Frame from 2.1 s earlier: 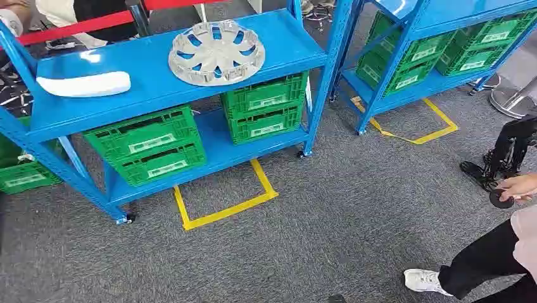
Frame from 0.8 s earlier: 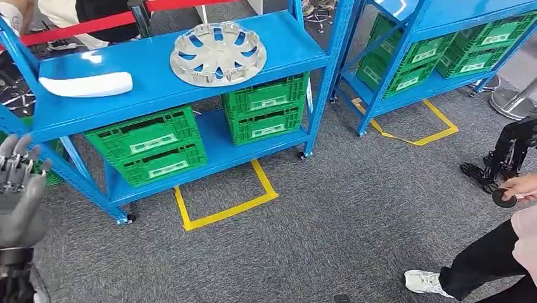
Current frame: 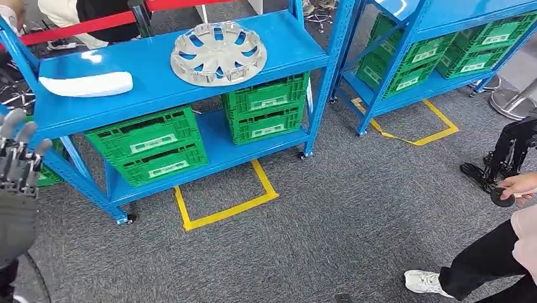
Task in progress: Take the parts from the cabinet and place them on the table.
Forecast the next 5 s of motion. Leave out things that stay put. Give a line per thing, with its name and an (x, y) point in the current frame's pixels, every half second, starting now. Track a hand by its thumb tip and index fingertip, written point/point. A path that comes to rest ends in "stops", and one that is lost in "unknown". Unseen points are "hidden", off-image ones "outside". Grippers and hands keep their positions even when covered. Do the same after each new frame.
white side-mirror cover: (87, 85) (87, 85) (87, 85) (79, 91) (78, 97) (82, 107) (84, 123) (97, 130) (91, 146) (85, 163) (79, 180)
left robot hand: (25, 180)/(47, 142) (27, 176)/(48, 138) (33, 176)/(55, 138) (30, 177)/(52, 139) (28, 176)/(50, 139) (28, 175)/(51, 138) (31, 176)/(54, 139) (38, 173)/(60, 136) (43, 172)/(66, 135) (37, 175)/(59, 139) (30, 179)/(53, 143)
human hand: (501, 198)/(498, 186) (503, 199)/(499, 187) (502, 199)/(498, 187) (503, 202)/(499, 190) (510, 212)/(506, 199) (525, 229)/(519, 216) (536, 240)/(529, 227) outside outside outside outside

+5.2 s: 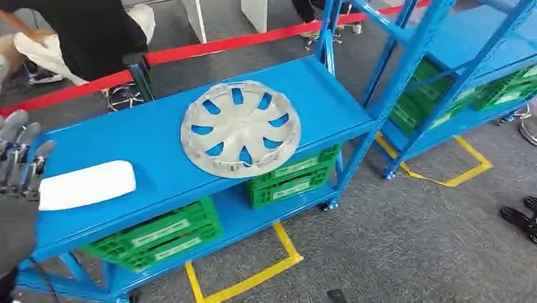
white side-mirror cover: (77, 187) (92, 179) (93, 177) (92, 177) (88, 179) (86, 179) (86, 179) (86, 179) (85, 180) (84, 183) (82, 185)
left robot hand: (28, 181)/(50, 144) (35, 176)/(58, 139) (112, 175)/(55, 85) (162, 178)/(161, 103) (174, 188)/(185, 128) (166, 192)/(173, 135) (154, 195)/(154, 143) (142, 202)/(140, 154) (133, 203)/(132, 160) (129, 197)/(129, 161) (125, 190)/(127, 161)

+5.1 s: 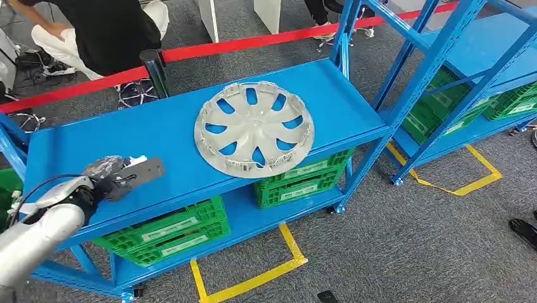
white side-mirror cover: (82, 186) (86, 183) (99, 178) (106, 159) (105, 140) (82, 134) (69, 143) (74, 163) (84, 169) (92, 175) (92, 178)
left robot hand: (124, 189)/(127, 162) (119, 182)/(122, 156) (125, 172)/(122, 151) (114, 151)/(94, 135) (92, 133)/(69, 127) (42, 142)/(39, 127) (18, 161)/(23, 141) (31, 184)/(29, 164) (44, 192)/(35, 171) (53, 199)/(40, 178) (52, 202)/(39, 181)

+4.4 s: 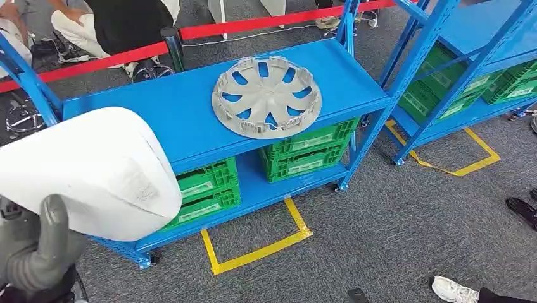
white side-mirror cover: (92, 174) (91, 178) (96, 176) (88, 180) (84, 182) (84, 182) (86, 181) (86, 182) (91, 179) (87, 185) (83, 188)
left robot hand: (54, 198)/(40, 177) (49, 203)/(37, 182) (65, 197)/(45, 176) (52, 203)/(37, 182) (44, 208)/(32, 186) (44, 209)/(32, 187) (47, 206)/(34, 185) (46, 206)/(33, 185) (56, 202)/(39, 181) (53, 205)/(36, 184) (51, 206)/(35, 185)

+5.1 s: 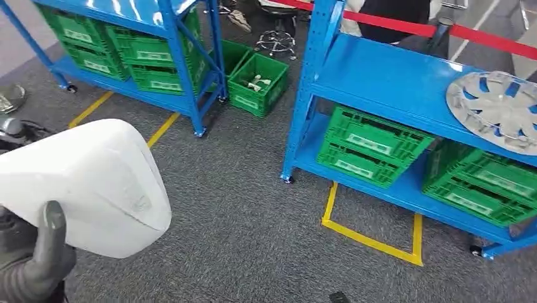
white side-mirror cover: (84, 187) (73, 197) (75, 195) (71, 196) (74, 191) (74, 193) (76, 191) (78, 190) stops
left robot hand: (53, 204)/(36, 183) (36, 214)/(24, 193) (41, 209)/(25, 190) (34, 215)/(21, 194) (39, 208)/(23, 188) (27, 218)/(18, 196) (30, 215)/(20, 193) (34, 212)/(22, 191) (37, 210)/(24, 189) stops

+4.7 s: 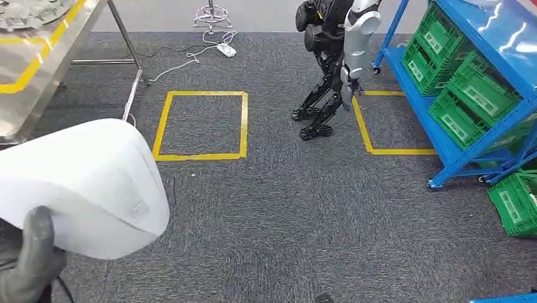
white side-mirror cover: (81, 188) (81, 190) (80, 192) (80, 193) (104, 187) (100, 191) (89, 194) (84, 193) (85, 191) (86, 190) (89, 188)
left robot hand: (39, 210)/(25, 189) (41, 214)/(26, 193) (42, 217)/(27, 196) (43, 221)/(28, 199) (78, 210)/(50, 185) (72, 211)/(47, 186) (56, 213)/(37, 190) (49, 212)/(32, 190) (52, 211)/(34, 190) (55, 210)/(36, 189) (60, 207)/(39, 185)

